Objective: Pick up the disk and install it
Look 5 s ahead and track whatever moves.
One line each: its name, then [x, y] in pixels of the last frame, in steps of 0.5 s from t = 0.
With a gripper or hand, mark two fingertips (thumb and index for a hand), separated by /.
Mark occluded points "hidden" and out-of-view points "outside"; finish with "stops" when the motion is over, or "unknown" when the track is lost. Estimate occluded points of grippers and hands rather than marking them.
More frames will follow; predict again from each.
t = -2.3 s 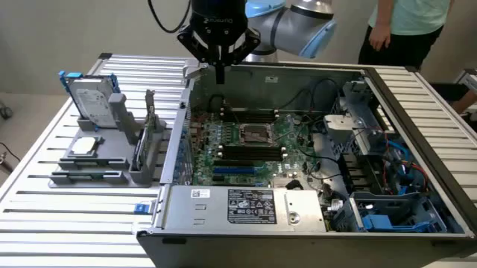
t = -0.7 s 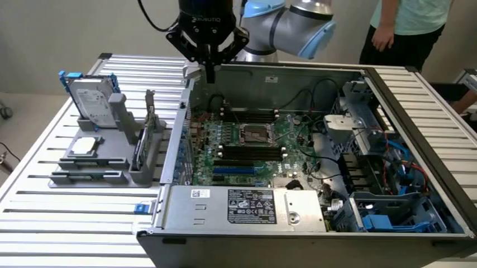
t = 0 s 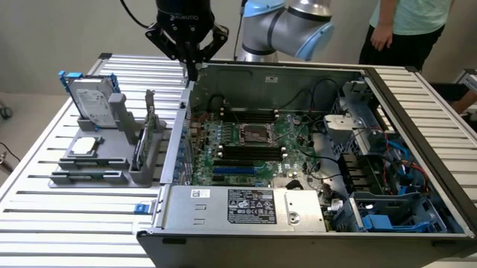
gripper: [195, 82]/[195, 82] [183, 81]/[183, 81] [172, 80]/[172, 80] [161, 78]/[160, 78] [150, 75]/[150, 75] [140, 72]/[140, 72] [130, 70]/[130, 70] [121, 69]/[121, 69] [112, 68]/[111, 68] [102, 68]/[102, 68] [91, 68]/[91, 68]

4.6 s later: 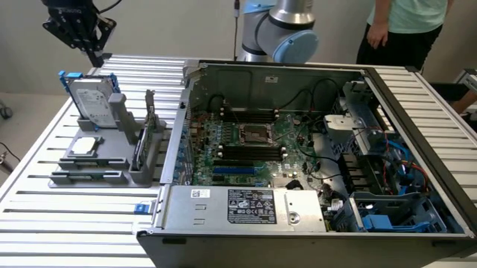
gripper: [100, 68]/[99, 68] [89, 68]/[89, 68] [78, 68]/[78, 68] [73, 67]/[73, 67] stops

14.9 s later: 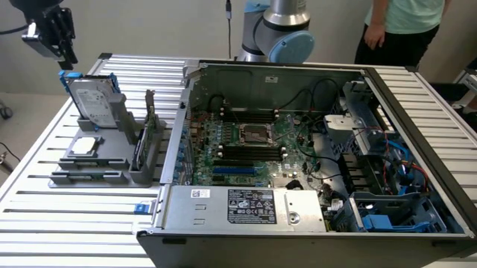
gripper: [74, 66]/[70, 72] [76, 67]/[70, 78] [77, 71]/[71, 82] [79, 74]/[73, 85] [80, 77]/[74, 88] [81, 80]/[75, 91] [82, 83]/[76, 94] [84, 85]/[78, 96] stops

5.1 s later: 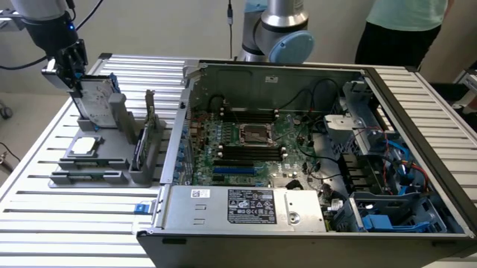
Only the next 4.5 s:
bystander's hand: outside outside outside outside outside outside [423, 15]/[420, 22] [376, 29]/[371, 33] [367, 35]/[363, 38] [369, 38]/[364, 40]

